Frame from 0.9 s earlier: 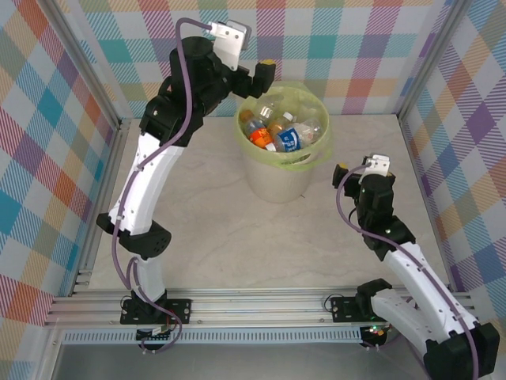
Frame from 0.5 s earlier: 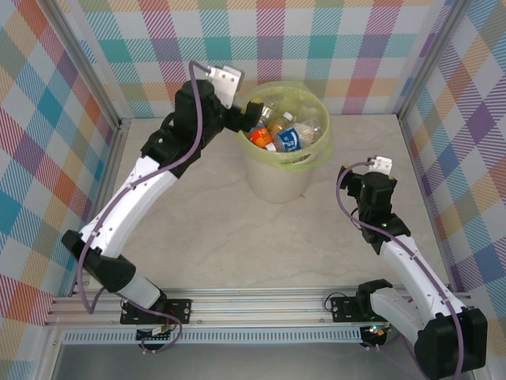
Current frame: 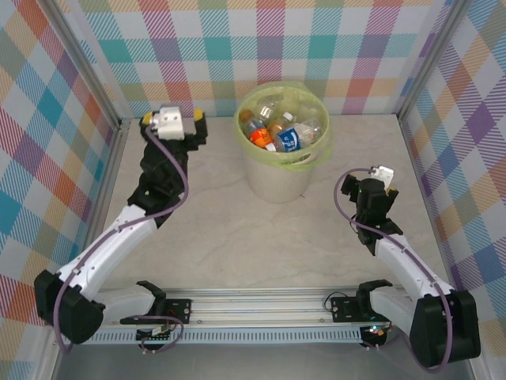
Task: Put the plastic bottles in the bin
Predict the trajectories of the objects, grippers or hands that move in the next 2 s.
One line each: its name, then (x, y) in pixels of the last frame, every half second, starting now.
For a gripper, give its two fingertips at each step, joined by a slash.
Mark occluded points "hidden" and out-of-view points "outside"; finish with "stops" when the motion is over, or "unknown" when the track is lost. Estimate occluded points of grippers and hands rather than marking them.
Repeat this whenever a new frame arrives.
robot's left gripper: (155, 112)/(193, 109) (121, 200)/(150, 186) (153, 198)/(179, 192) (153, 193)/(180, 188) (152, 193)/(179, 188)
robot's right gripper: (355, 176)/(384, 186) (354, 186)/(382, 196) (338, 184)/(365, 187) (335, 191)/(362, 191) (337, 174)/(363, 174)

